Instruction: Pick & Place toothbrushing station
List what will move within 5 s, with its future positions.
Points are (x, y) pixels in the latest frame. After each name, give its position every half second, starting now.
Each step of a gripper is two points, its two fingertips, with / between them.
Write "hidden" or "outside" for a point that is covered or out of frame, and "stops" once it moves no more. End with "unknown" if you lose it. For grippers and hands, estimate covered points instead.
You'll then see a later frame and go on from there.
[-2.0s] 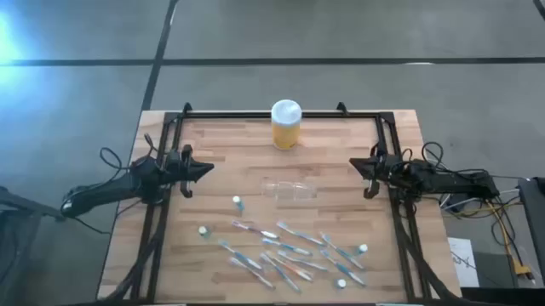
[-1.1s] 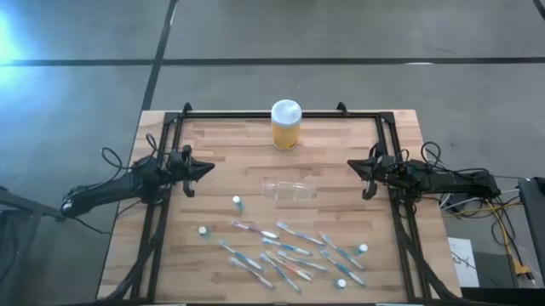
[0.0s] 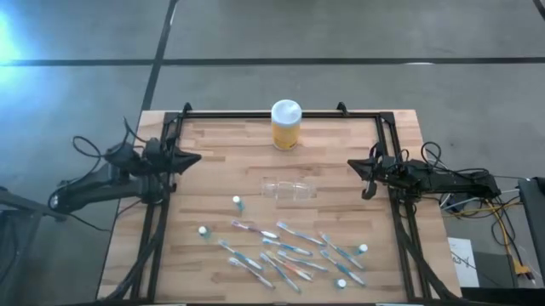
robot's left gripper: (207, 157)/(207, 157) (211, 150)/(211, 150) (219, 157)/(219, 157) (230, 174)/(230, 174) (240, 181)/(238, 187) (243, 191)/(237, 199) (241, 197)/(234, 203) stops

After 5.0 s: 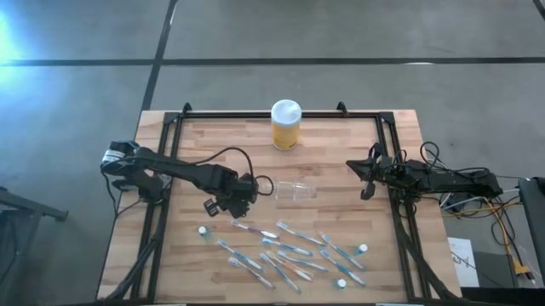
small teal bottle with white cap: hidden hidden hidden hidden hidden (274, 194) (293, 180) (291, 178) hidden hidden hidden
robot's left gripper: (243, 197)/(236, 202) (243, 198)/(236, 203) (243, 199)/(238, 202) (243, 199)/(238, 203) (253, 197)/(248, 202) (274, 180)/(271, 186) (292, 171)/(289, 177) (285, 171)/(283, 176) (281, 171)/(279, 176) stops

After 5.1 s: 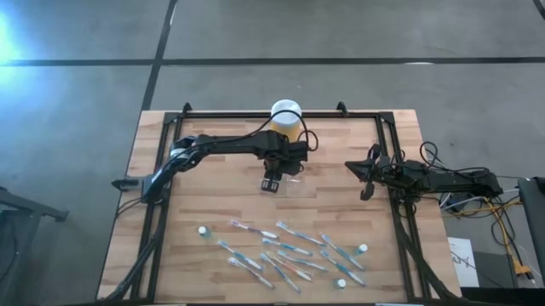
robot's left gripper: (278, 169)/(276, 174) (279, 168)/(277, 176) (278, 167)/(277, 175) (275, 153)/(273, 163) (230, 145)/(231, 149) (204, 157)/(204, 159) (197, 191)/(197, 191) (195, 213)/(198, 217) (199, 222)/(209, 231) (201, 227)/(212, 236) (198, 227)/(208, 236)
robot's right gripper: (345, 164)/(345, 163) (345, 164)/(345, 164) (345, 164)/(345, 164) (345, 164)/(345, 164) (345, 164)/(345, 164) (345, 164)/(345, 164) (345, 164)/(345, 164) (346, 160)/(346, 160) (349, 154)/(349, 153) stops

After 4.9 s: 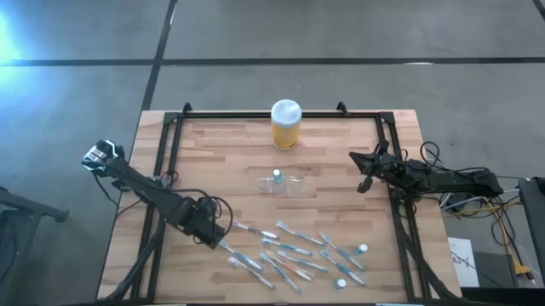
small teal bottle with white cap: hidden hidden hidden hidden hidden hidden hidden (237, 193) (264, 188) hidden hidden
robot's left gripper: (199, 227)/(209, 236) (198, 228)/(209, 237) (199, 229)/(209, 238) (199, 230)/(208, 237) (202, 231)/(206, 235) (205, 232)/(208, 236) (214, 212)/(216, 217) (231, 186)/(231, 191) (261, 181)/(260, 187) (275, 173)/(273, 179) (274, 170)/(272, 175)

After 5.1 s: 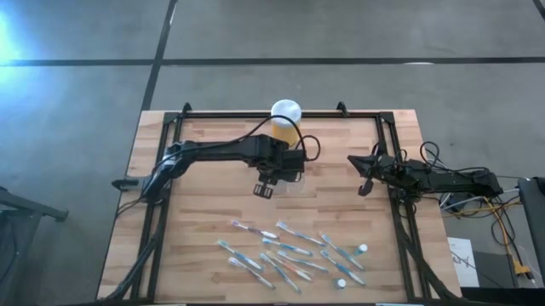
robot's left gripper: (275, 170)/(273, 175) (274, 176)/(272, 181) (273, 176)/(272, 180) (274, 177)/(273, 182) (274, 178)/(272, 183) (275, 176)/(273, 184) (268, 167)/(267, 175) (249, 167)/(249, 168) (242, 173)/(242, 173) (244, 176)/(244, 176) (246, 176)/(246, 176)
robot's right gripper: (347, 157)/(348, 157) (347, 157)/(348, 157) (348, 157)/(348, 157) (348, 157)/(348, 157) (348, 157)/(348, 157) (348, 157)/(348, 157) (348, 157)/(348, 157) (344, 162)/(344, 162) (333, 174)/(333, 173) (321, 188)/(321, 188) (298, 203)/(298, 203)

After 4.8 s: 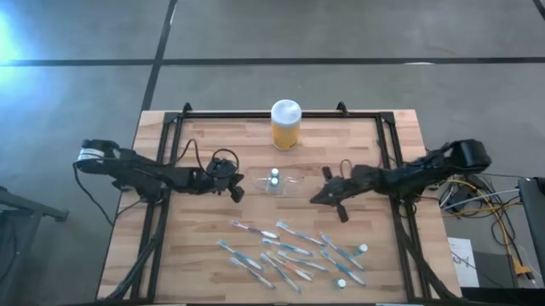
robot's left gripper: (245, 176)/(245, 176) (246, 176)/(246, 177) (250, 179)/(250, 179) (253, 183)/(253, 184) (253, 183)/(254, 184) (252, 185)/(252, 185) (244, 180)/(244, 180) (239, 186)/(239, 187) stops
robot's right gripper: (308, 201)/(308, 201) (293, 202)/(293, 201) (296, 193)/(296, 192) (295, 189)/(295, 189) (296, 188)/(296, 188) (297, 194)/(297, 194) (309, 203)/(309, 203) (330, 196)/(330, 196) (327, 192)/(327, 191) (326, 189)/(326, 188) (324, 185)/(323, 185)

